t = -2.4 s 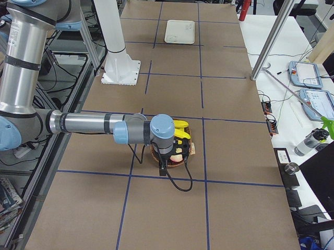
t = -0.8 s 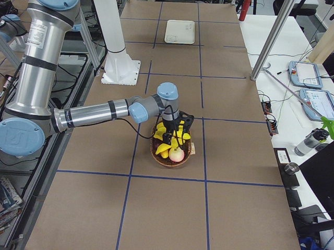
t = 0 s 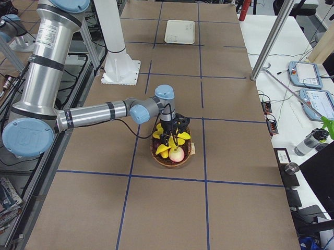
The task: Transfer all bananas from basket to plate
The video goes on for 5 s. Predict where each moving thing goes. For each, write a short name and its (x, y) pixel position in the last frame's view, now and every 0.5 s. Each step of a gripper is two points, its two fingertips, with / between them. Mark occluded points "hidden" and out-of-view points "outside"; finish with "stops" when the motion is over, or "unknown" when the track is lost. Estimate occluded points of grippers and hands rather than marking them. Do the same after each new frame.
yellow banana: (165, 132) (163, 132) (161, 132) (158, 132) (164, 120) (171, 107) (177, 93) (179, 83) (180, 73) (181, 64) (180, 60)
robot's left gripper: outside outside outside outside outside outside (194, 6)/(189, 11) (190, 28)/(185, 31) (185, 40)/(179, 41) (178, 45)/(171, 43) (173, 51)/(165, 47)
robot's right gripper: (174, 136)/(167, 146) (171, 140)/(168, 145) (165, 138)/(163, 143) (163, 134)/(162, 140) (168, 123)/(166, 129) (174, 107)/(173, 114) (181, 89)/(180, 95) (183, 74)/(181, 80) (183, 66)/(182, 71) (184, 60)/(183, 66) (182, 55)/(181, 60)

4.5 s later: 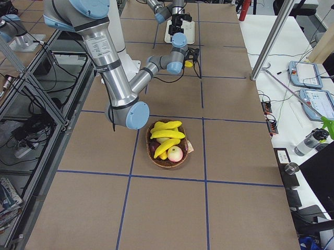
yellow banana: (181, 64) (180, 60) (179, 56) (178, 53) (178, 53) (178, 54) (178, 54) (179, 49) (179, 42) (181, 34) (185, 23)
robot's left gripper: (178, 45)/(171, 43) (173, 51)/(165, 47) (173, 52)/(165, 49) (170, 54)/(163, 51) (168, 55)/(163, 53) (167, 55)/(164, 54) (169, 54)/(166, 53) (175, 51)/(174, 50) (178, 47)/(177, 47) (177, 35)/(175, 37) (178, 22)/(176, 25)
robot's right gripper: (184, 60)/(183, 66) (182, 55)/(181, 60) (181, 52)/(180, 58) (181, 51)/(180, 56) (181, 51)/(180, 56) (183, 48)/(181, 59) (185, 50)/(182, 62) (188, 60)/(184, 70) (188, 68)/(185, 77) (188, 76)/(185, 85) (186, 84)/(185, 94)

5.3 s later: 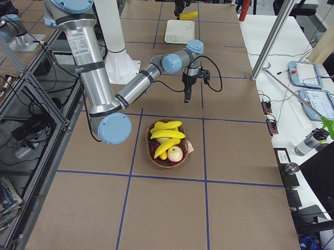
yellow banana: (188, 16) (189, 17) (188, 19) (182, 23) stops
robot's left gripper: (181, 17)/(179, 19) (184, 18)/(182, 20) (181, 19)/(179, 20) (181, 20)/(178, 22) (183, 18)/(179, 21) (188, 17)/(185, 20) stops
robot's right gripper: (185, 94)/(186, 105) (183, 108)/(185, 121) (182, 109)/(185, 122) (182, 109)/(184, 122) (182, 108)/(184, 121) (176, 114)/(179, 127) (167, 128)/(169, 142) (166, 124)/(166, 138) (163, 129)/(163, 140) (161, 132)/(161, 140) (160, 134)/(161, 140)

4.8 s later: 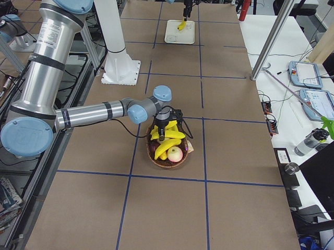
yellow banana: (168, 134) (169, 133) (175, 124) (180, 107) (183, 88) (185, 70) (182, 59) (180, 56) stops
robot's left gripper: (188, 18)/(185, 22) (188, 18)/(185, 22) (188, 18)/(185, 22) (190, 21)/(188, 25) (185, 33)/(184, 35) (181, 38)/(182, 39) (179, 48)/(181, 47) (180, 52)/(182, 51) (179, 54)/(181, 54) stops
robot's right gripper: (160, 133)/(161, 141) (161, 133)/(161, 139) (167, 125)/(166, 131) (174, 105)/(173, 111) (180, 83)/(179, 88) (179, 63)/(177, 68) (172, 55)/(171, 60) (168, 53)/(167, 58) stops

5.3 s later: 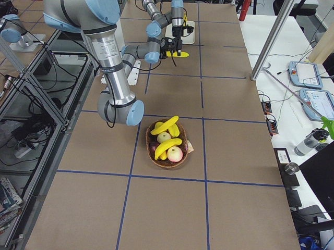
yellow banana: (177, 54) (177, 54) (181, 49) (185, 43) (187, 39) (185, 39) (184, 38) stops
robot's left gripper: (178, 56)/(179, 56) (178, 57)/(179, 57) (181, 55)/(182, 55) (189, 46)/(191, 46) (189, 38)/(191, 39) (187, 36)/(188, 37) (184, 34)/(187, 37) (183, 31)/(185, 34) (183, 31)/(185, 34) (182, 32)/(184, 35) (181, 34)/(183, 37)
robot's right gripper: (167, 52)/(166, 57) (168, 51)/(167, 57) (173, 48)/(170, 60) (179, 57)/(175, 68) (182, 63)/(178, 74) (183, 65)/(179, 76) (182, 66)/(179, 77) (178, 77)/(175, 88) (171, 97)/(171, 108) (171, 103)/(175, 114) (165, 112)/(172, 123)

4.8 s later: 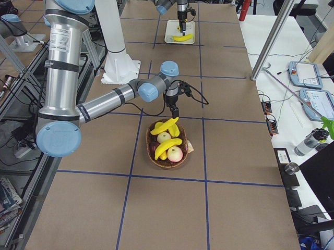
yellow banana: (164, 126) (164, 126) (164, 125) (164, 124) (164, 122) (169, 108) (175, 90) (181, 72) (178, 60) (174, 55) (174, 54)
robot's left gripper: (182, 33)/(184, 36) (181, 34)/(183, 37) (181, 34)/(183, 37) (181, 34)/(183, 37) (181, 34)/(183, 37) (181, 34)/(183, 37) (181, 40)/(184, 42) (180, 44)/(184, 45) (180, 48)/(184, 47) (179, 52)/(183, 51) (177, 56)/(181, 55)
robot's right gripper: (167, 108)/(174, 119) (164, 114)/(171, 126) (164, 118)/(169, 130) (162, 120)/(167, 130) (162, 121)/(165, 127) (167, 115)/(169, 121) (177, 96)/(179, 102) (179, 72)/(179, 77) (173, 56)/(172, 62) (169, 54)/(168, 59) (168, 53)/(168, 58)

